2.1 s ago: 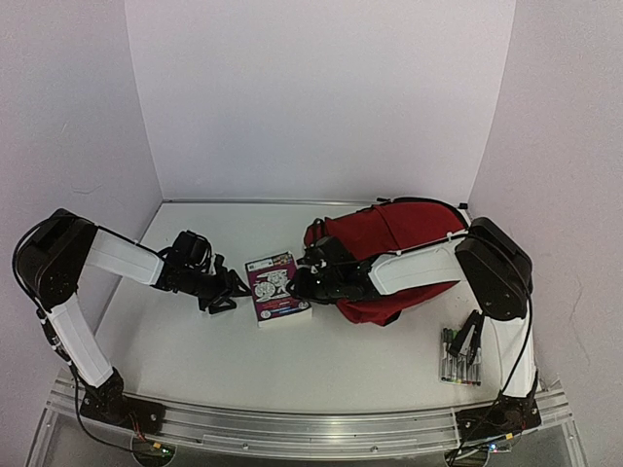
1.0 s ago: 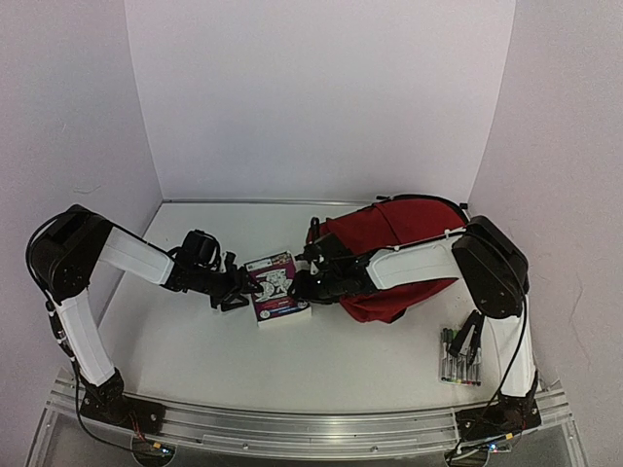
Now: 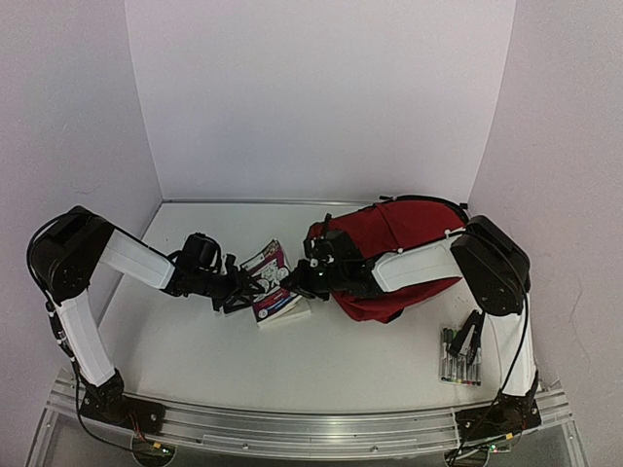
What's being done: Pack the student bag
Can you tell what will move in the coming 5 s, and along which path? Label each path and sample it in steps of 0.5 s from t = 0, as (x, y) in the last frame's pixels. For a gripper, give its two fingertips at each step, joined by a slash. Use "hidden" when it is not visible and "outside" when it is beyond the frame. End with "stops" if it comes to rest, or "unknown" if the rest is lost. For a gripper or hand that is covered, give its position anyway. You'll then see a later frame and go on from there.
purple paperback book: (274, 284) (280, 276) (276, 229) (276, 224) (278, 230) (276, 276) (302, 315) (304, 322) (310, 306) (375, 237) (416, 188)
left gripper: (266, 291)/(252, 305) (258, 268)/(240, 289) (258, 248)/(246, 270) (263, 228)/(251, 252) (266, 236)/(260, 244) (265, 279)/(260, 282) (286, 314)/(281, 315) (286, 320)/(281, 320) (297, 297)/(292, 299) (304, 271)/(282, 282) (330, 274)/(312, 291)
right gripper: (279, 283)/(294, 294) (284, 273)/(295, 281) (287, 232)/(293, 237) (287, 227)/(293, 233) (292, 235)/(298, 242) (307, 231)/(308, 238) (306, 259)/(315, 266) (313, 279)/(319, 280) (319, 270)/(324, 273) (387, 213)/(392, 217) (435, 172)/(440, 177)

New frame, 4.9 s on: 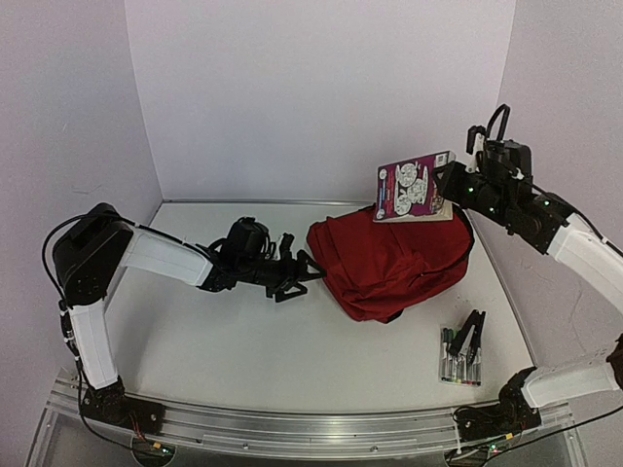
purple paperback book: (414, 189) (425, 186) (426, 191) (427, 196) (430, 199) (431, 199) (432, 199) (412, 216) (391, 261) (360, 268) (337, 263)
red backpack: (388, 256) (388, 256) (377, 261) (332, 279) (305, 289) (305, 289) (306, 289) (307, 287) (304, 282) stops
left gripper: (326, 273)/(308, 291) (342, 279)/(328, 293) (323, 285)/(320, 289) (278, 257)/(273, 262) (271, 249)/(257, 259) (308, 274)/(297, 282) (344, 299)/(337, 304) (308, 273)/(303, 279) (288, 236)/(285, 242) (297, 224)/(293, 230) (304, 222)/(300, 228)
right gripper: (432, 172)/(437, 178) (445, 170)/(450, 176) (445, 174)/(450, 180) (445, 178)/(450, 184) (446, 181)/(451, 187) (448, 182)/(453, 188) (450, 183)/(454, 189) (435, 196)/(440, 201) (416, 234)/(421, 239) (387, 243)/(393, 247) (364, 245)/(370, 249)

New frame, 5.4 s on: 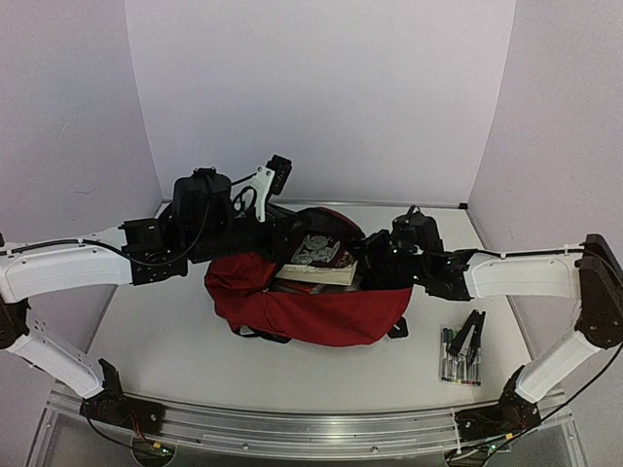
purple paperback book: (320, 259) (303, 257) hidden hidden hidden hidden hidden hidden hidden hidden hidden
left gripper: (308, 222)/(305, 228) (314, 223)/(310, 229) (315, 224)/(311, 229) (314, 223)/(310, 228) (313, 223)/(310, 228) (318, 224)/(315, 229) (351, 248)/(340, 260) (301, 262)/(282, 280) (222, 266)/(200, 289) (219, 280)/(200, 302) (218, 291)/(208, 302)
right gripper: (346, 246)/(351, 251) (321, 243)/(326, 249) (312, 244)/(317, 251) (308, 246)/(313, 254) (303, 249)/(308, 256) (328, 236)/(330, 248) (377, 225)/(375, 245) (338, 233)/(339, 249) (260, 255)/(264, 262) (204, 300)/(209, 305) (193, 320)/(199, 311)

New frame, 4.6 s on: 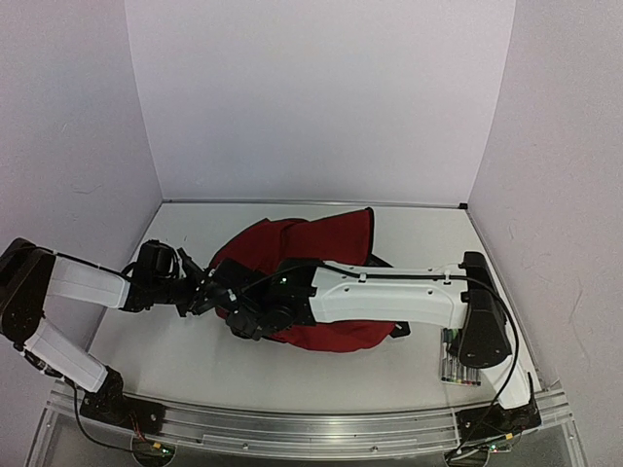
red backpack: (308, 284) (308, 284) (308, 284) (306, 280) (295, 283) (272, 278) (272, 275) (272, 274) (273, 274) (264, 272) (248, 275)
left gripper: (218, 283)/(200, 305) (218, 293)/(211, 302) (223, 287)/(215, 300) (217, 283)/(214, 286) (209, 265)/(207, 268) (211, 233)/(208, 237) (227, 227)/(214, 240) (241, 241)/(224, 257) (247, 265)/(243, 269) (217, 257)/(215, 260) (200, 251)/(198, 255)
right gripper: (193, 308)/(198, 313) (193, 323)/(199, 311) (199, 303)/(202, 309) (274, 305)/(279, 310) (278, 307)/(284, 313) (279, 306)/(284, 314) (270, 292)/(276, 301) (265, 286)/(271, 294) (263, 287)/(268, 293) (291, 281)/(294, 289) (294, 270)/(297, 277)

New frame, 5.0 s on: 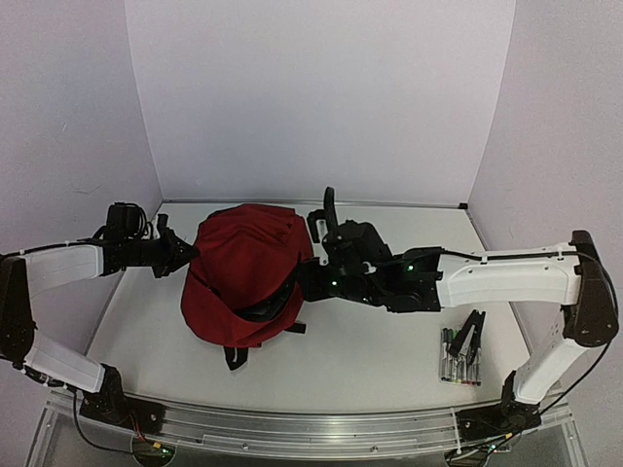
left gripper: (199, 251)/(197, 255) (191, 258)/(186, 274) (193, 269)/(184, 285) (195, 276)/(193, 279) (194, 270)/(192, 273) stops
right gripper: (294, 270)/(297, 276) (223, 282)/(230, 293) (203, 300)/(210, 309) (193, 307)/(200, 317) (201, 287)/(202, 295) (204, 293)/(206, 303) (207, 299)/(209, 310) (207, 296)/(210, 305) (207, 294)/(210, 301) (207, 291)/(210, 296) (205, 287)/(208, 292)

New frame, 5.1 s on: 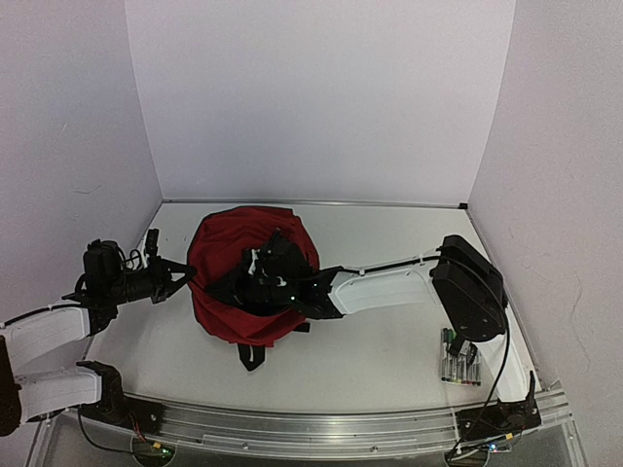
left gripper: (197, 270)/(195, 273) (196, 270)/(194, 273) (194, 271)/(192, 275) (187, 265)/(185, 269) (189, 264)/(185, 272) (192, 271)/(179, 293) (211, 281)/(197, 307) (211, 272)/(196, 299) (200, 255)/(183, 279) (197, 265)/(182, 292) (202, 277)/(196, 290)
right gripper: (204, 287)/(207, 292) (210, 285)/(213, 290) (234, 286)/(237, 290) (256, 279)/(260, 297) (240, 282)/(243, 307) (230, 301)/(235, 311) (231, 305)/(235, 313) (216, 310)/(220, 319) (201, 308)/(208, 319) (210, 275)/(223, 293) (209, 289)/(216, 302)

